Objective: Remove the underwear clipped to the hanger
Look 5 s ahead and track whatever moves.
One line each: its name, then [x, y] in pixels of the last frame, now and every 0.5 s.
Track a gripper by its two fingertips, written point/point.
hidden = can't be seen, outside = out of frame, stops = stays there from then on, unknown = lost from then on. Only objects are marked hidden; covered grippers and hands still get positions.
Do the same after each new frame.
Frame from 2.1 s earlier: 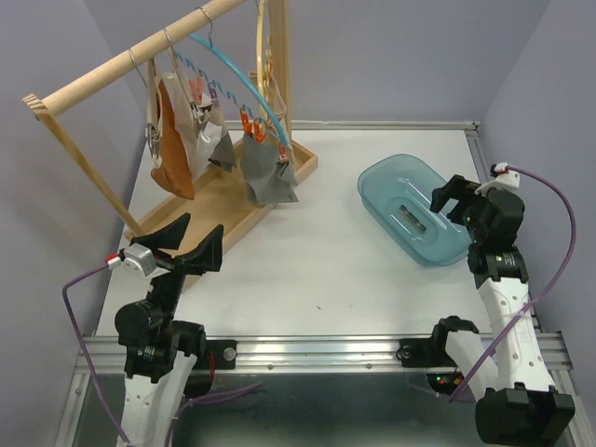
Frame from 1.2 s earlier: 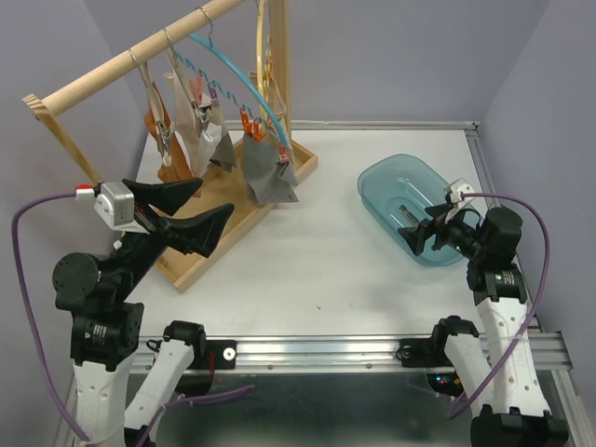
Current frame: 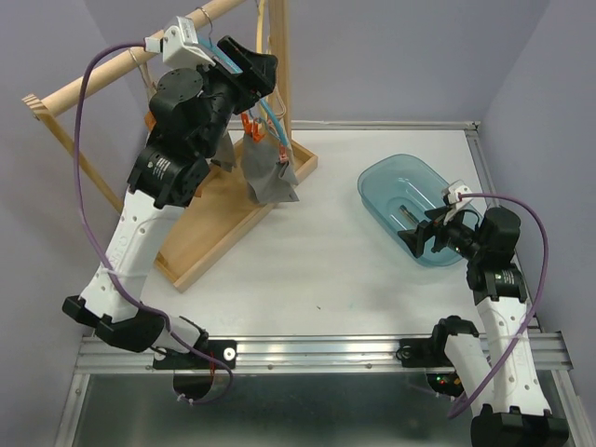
blue clip hanger: [233, 91] [233, 91] [233, 91] [231, 90] [223, 85] [222, 82] [225, 97] [225, 110] [222, 122] [226, 144] [238, 170]
grey underwear with cream waistband: [214, 140] [214, 140] [214, 140] [214, 140] hidden hidden hidden [214, 104] [211, 111] [217, 131] [233, 154]
plain grey underwear: [268, 173] [268, 173] [268, 173] [262, 175] [238, 183] [245, 179] [241, 191] [242, 207] [247, 220] [242, 237] [237, 258]
robot's left gripper: [244, 74]/[272, 57] [240, 92]/[266, 74] [235, 85]/[255, 70] [242, 78]/[249, 73] [244, 73]/[247, 71] [246, 70]/[248, 69] [251, 89]/[252, 88] [251, 104]/[253, 103] [251, 119]/[252, 119] [244, 140]/[246, 139] [258, 166]/[260, 165]

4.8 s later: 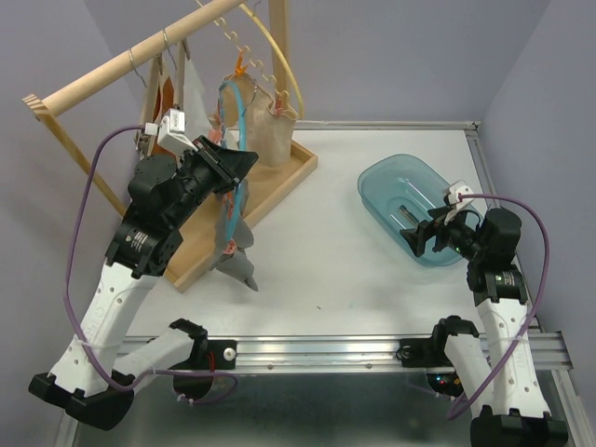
blue clip hanger: [233, 162] [246, 183] [256, 194] [260, 198] [237, 197] [236, 206] [257, 212] [285, 212] [310, 210] [321, 210] [324, 209]
grey underwear with cream waistband: [226, 149] [244, 162] [264, 181] [264, 186] [255, 184] [250, 187] [268, 192] [292, 195] [338, 216] [350, 223] [349, 223]
plain grey underwear: [236, 247] [238, 275] [239, 279] [239, 286] [235, 288] [229, 293] [236, 293] [249, 290] [266, 285] [273, 286] [277, 287]
robot's left gripper: [254, 155]/[256, 154] [264, 188]/[266, 188] [271, 211]/[272, 211] [273, 220]/[274, 221] [253, 204]/[254, 204] [252, 210]/[254, 210] [263, 238]/[264, 239] [286, 237]/[287, 238] [310, 234]/[310, 235] [319, 233]/[319, 233] [322, 232]/[322, 233]
robot's right gripper: [400, 229]/[427, 211] [399, 231]/[425, 210] [396, 237]/[420, 213] [394, 244]/[415, 218] [394, 245]/[415, 219] [393, 245]/[415, 219] [391, 250]/[410, 221] [388, 249]/[399, 216] [385, 213]/[399, 181] [367, 197]/[384, 162] [367, 184]/[390, 156]

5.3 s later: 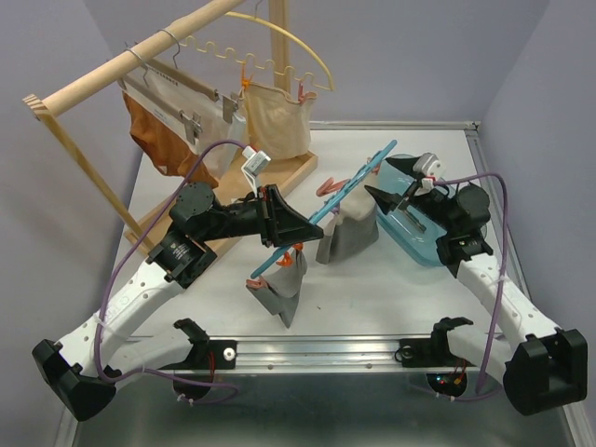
blue clip hanger: [325, 209] [326, 209] [326, 209] [324, 206] [321, 201] [320, 199] [321, 195] [322, 190] [322, 187] [322, 183] [321, 182]
grey underwear with cream waistband: [349, 223] [348, 222] [348, 222] [345, 229] [337, 238] [334, 244] [335, 242] [337, 241] [337, 240] [336, 240] [333, 245]
plain grey underwear: [279, 288] [280, 288] [281, 287] [279, 285] [277, 284] [280, 284] [286, 281] [290, 277] [293, 275] stops
robot's left gripper: [323, 231]/[323, 232] [324, 232]/[324, 232] [324, 232]/[324, 233] [324, 232]/[324, 232] [322, 225]/[322, 226] [321, 220]/[321, 220] [325, 209]/[325, 209] [327, 203]/[327, 203] [326, 195]/[326, 195] stops
robot's right gripper: [366, 181]/[388, 156] [358, 174]/[378, 156] [361, 168]/[378, 155] [368, 158]/[373, 154] [358, 176]/[387, 150] [346, 228]/[356, 192] [321, 213]/[335, 178] [318, 189]/[340, 158] [315, 184]/[335, 157] [322, 171]/[327, 166] [325, 194]/[346, 158]

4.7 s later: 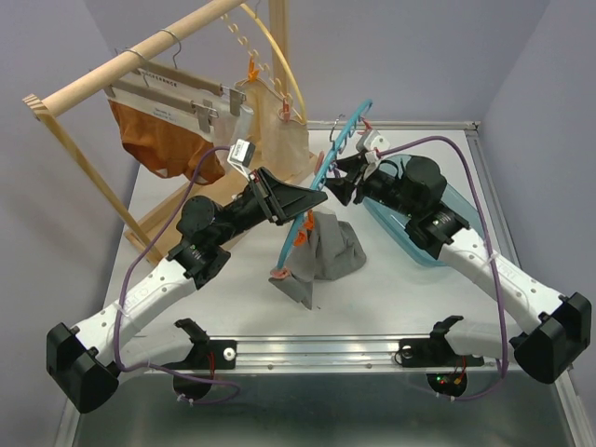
blue clip hanger: [322, 183] [320, 181] [311, 185] [299, 191] [289, 197] [282, 201] [278, 204] stops
grey underwear with cream waistband: [333, 246] [333, 244] [328, 243] [321, 241] [315, 239] [313, 241] [333, 246] [366, 241] [397, 218] [423, 197] [415, 196]
plain grey underwear: [295, 272] [295, 271] [289, 277] [280, 284] [270, 290] [265, 293] [261, 296] stops
robot's left gripper: [325, 194]/[325, 193] [324, 193]/[324, 193] [314, 201]/[314, 201] [304, 216]/[304, 216] [293, 223]/[294, 223] [287, 229]/[287, 230] [283, 231]/[284, 232] [286, 231]/[286, 232] [287, 233]/[287, 233] stops
robot's right gripper: [319, 177]/[332, 160] [331, 216]/[345, 177] [340, 267]/[343, 230] [338, 297]/[335, 265] [326, 291]/[324, 265] [327, 278]/[327, 278] [350, 244]/[350, 244] [395, 208]/[395, 208] [435, 170]/[435, 170] [470, 144]/[470, 144] [451, 142]/[451, 142]

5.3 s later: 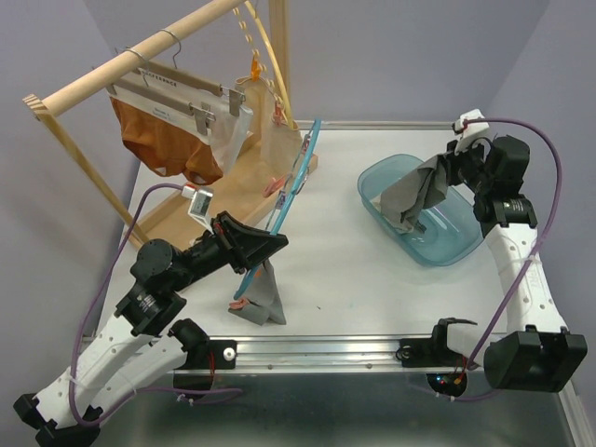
blue clip hanger: [280, 209] [289, 213] [304, 218] [316, 223] [320, 226] [321, 228] [322, 231] [322, 234] [326, 240] [330, 244] [341, 237]
grey underwear with cream waistband: [410, 196] [410, 217] stops
plain grey underwear: [261, 297] [263, 299] [266, 297] [270, 297] [272, 297] [274, 296] [274, 297] [275, 297] [277, 297] [279, 299] [284, 296]
robot's left gripper: [288, 237]/[289, 237] [295, 239]/[296, 240] [312, 242]/[313, 242] [322, 244]/[323, 245] [327, 245]/[328, 246] [326, 247]/[327, 248] [326, 252]/[326, 252] [326, 253]/[327, 254] [327, 252]/[327, 253] [323, 240]/[325, 243] [313, 226]/[320, 235]
robot's right gripper: [442, 156]/[442, 156] [413, 194]/[443, 178] [403, 223]/[418, 189] [397, 250]/[397, 211] [374, 262]/[365, 222] [378, 234]/[376, 192] [364, 220]/[361, 182] [355, 216]/[353, 198] [358, 214]/[356, 204] [364, 219]/[364, 215] [368, 219]/[368, 215]

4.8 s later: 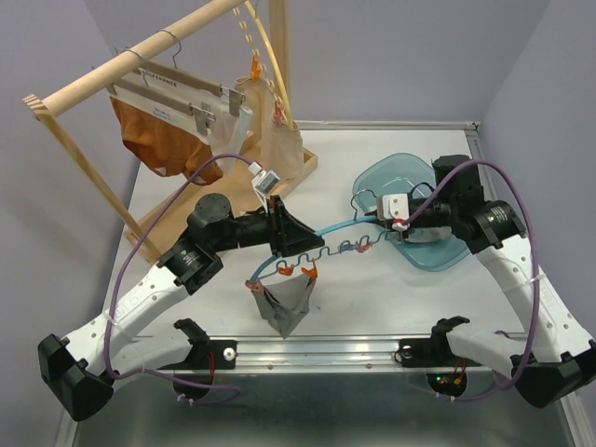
blue clip hanger: [332, 244] [350, 229] [361, 218] stops
plain grey underwear: [283, 302] [286, 290] [300, 246] [303, 245] [302, 245] [301, 247] [302, 251] [299, 263] stops
robot's left gripper: [321, 236]/[324, 241] [289, 204]/[301, 217] [262, 218]/[279, 230] [268, 212]/[289, 223] [263, 213]/[285, 221] [267, 208]/[284, 216] [281, 214]/[285, 215] [263, 210]/[277, 215] [270, 224]/[283, 231] [312, 246]/[324, 252] [321, 233]/[335, 236]
robot's right gripper: [365, 219]/[365, 215] [379, 217]/[379, 213] [397, 210]/[398, 207] stops

